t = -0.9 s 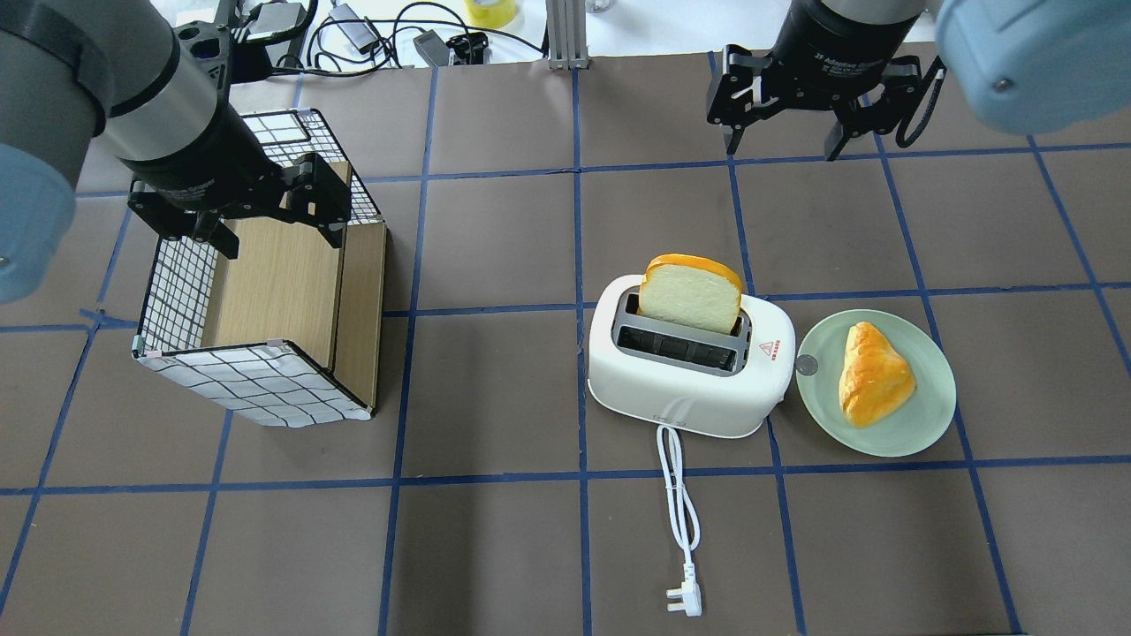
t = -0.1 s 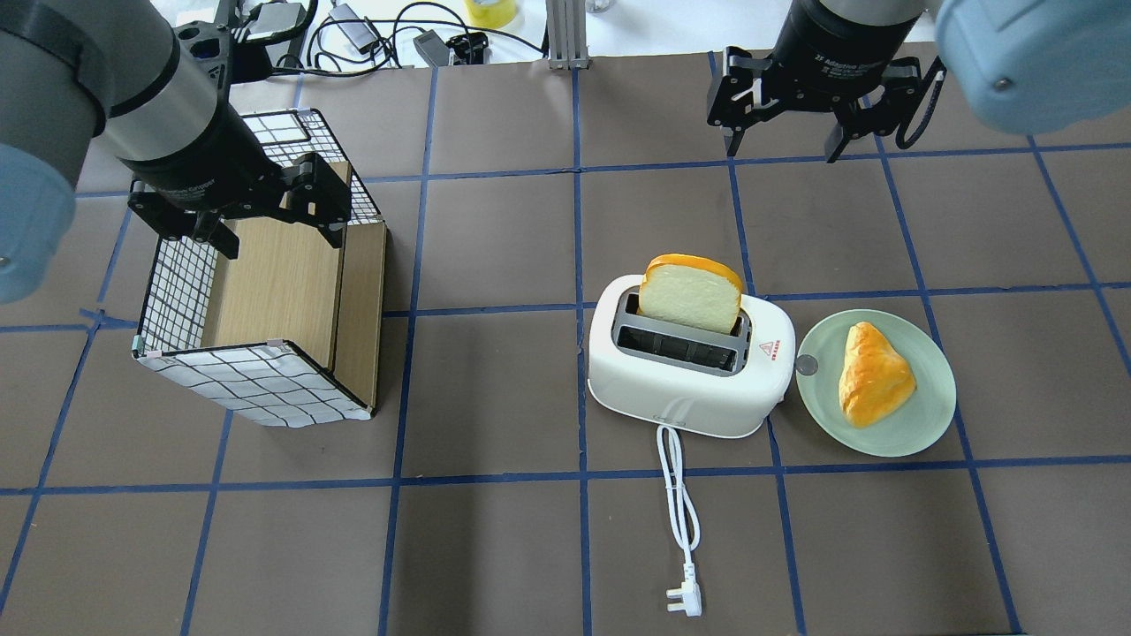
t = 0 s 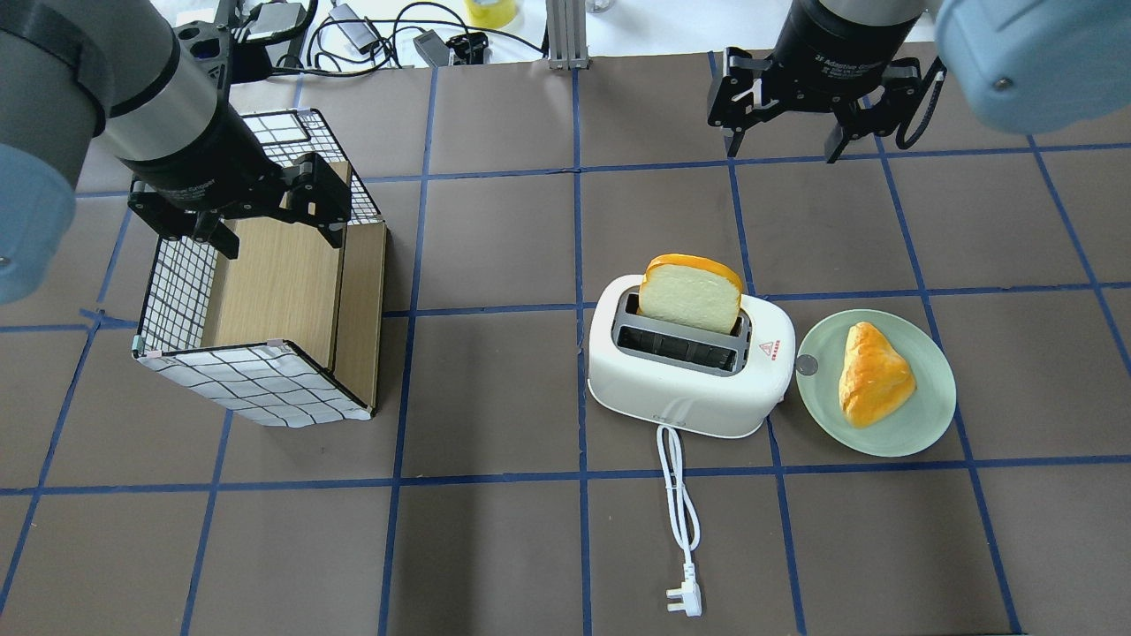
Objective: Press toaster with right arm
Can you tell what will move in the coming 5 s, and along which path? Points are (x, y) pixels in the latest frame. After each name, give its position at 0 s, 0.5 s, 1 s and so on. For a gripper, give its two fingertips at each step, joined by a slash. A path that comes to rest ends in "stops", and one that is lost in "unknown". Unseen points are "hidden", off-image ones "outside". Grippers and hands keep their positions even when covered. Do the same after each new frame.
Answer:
robot's right gripper: (734, 149)/(825, 155) (752, 159)/(825, 165) (804, 195)/(837, 198) (878, 250)/(879, 250) (864, 304)/(865, 304) (837, 346)/(837, 346) (823, 362)/(823, 363) (816, 359)/(816, 359) (814, 358)/(814, 358) (806, 351)/(806, 351) (804, 357)/(804, 357)

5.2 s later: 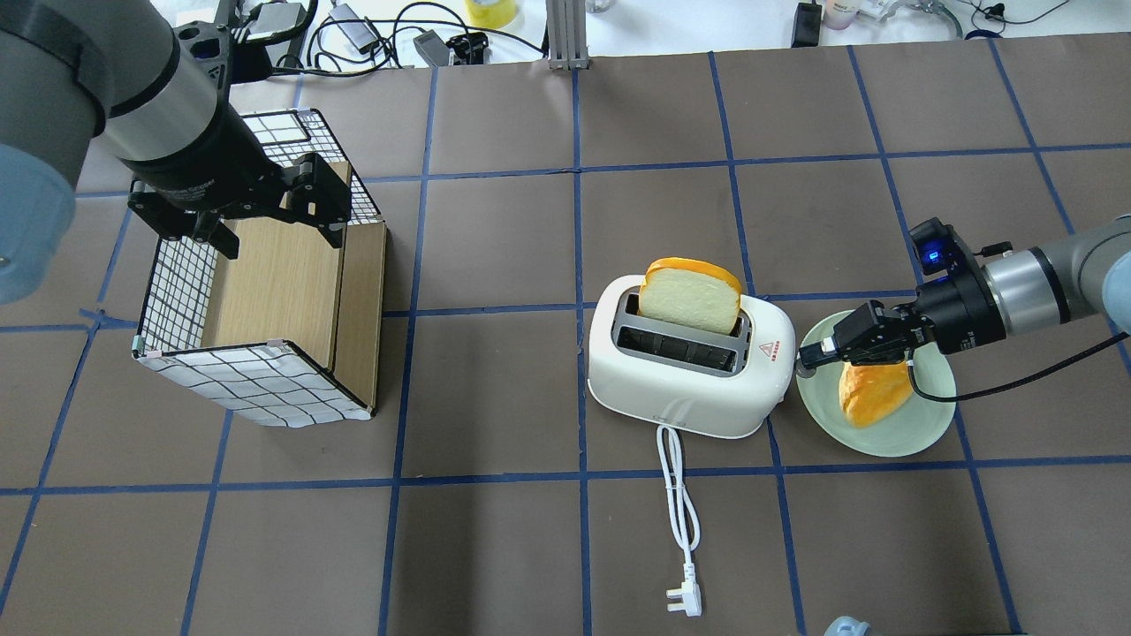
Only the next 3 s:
robot's right gripper: (802, 361)/(802, 361) (800, 369)/(800, 369) (798, 374)/(798, 374) (817, 355)/(817, 355) (848, 279)/(848, 279) (840, 230)/(841, 231) (825, 209)/(826, 209)

